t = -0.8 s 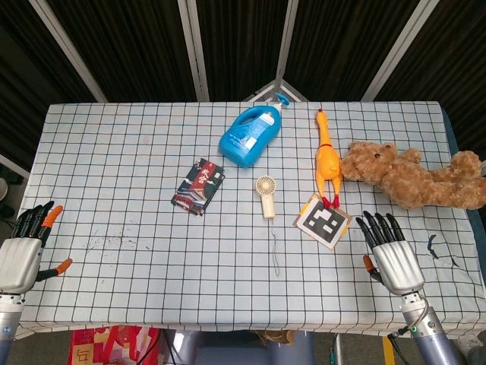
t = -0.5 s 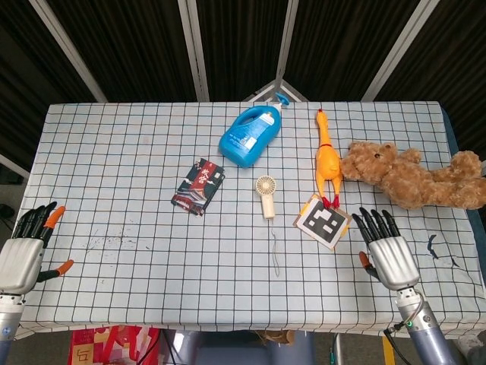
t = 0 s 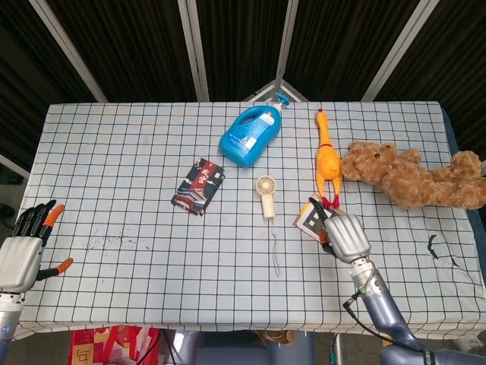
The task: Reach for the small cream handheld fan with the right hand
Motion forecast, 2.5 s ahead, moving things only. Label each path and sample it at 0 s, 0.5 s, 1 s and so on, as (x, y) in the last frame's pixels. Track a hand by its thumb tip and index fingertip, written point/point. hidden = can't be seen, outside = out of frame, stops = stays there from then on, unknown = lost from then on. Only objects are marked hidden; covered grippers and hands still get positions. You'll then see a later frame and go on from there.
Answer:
right robot hand: (322, 232)/(311, 198) (283, 227)/(272, 201) (278, 222)/(268, 198) (279, 224)/(268, 197) (279, 227)/(269, 198) (272, 215)/(261, 186)

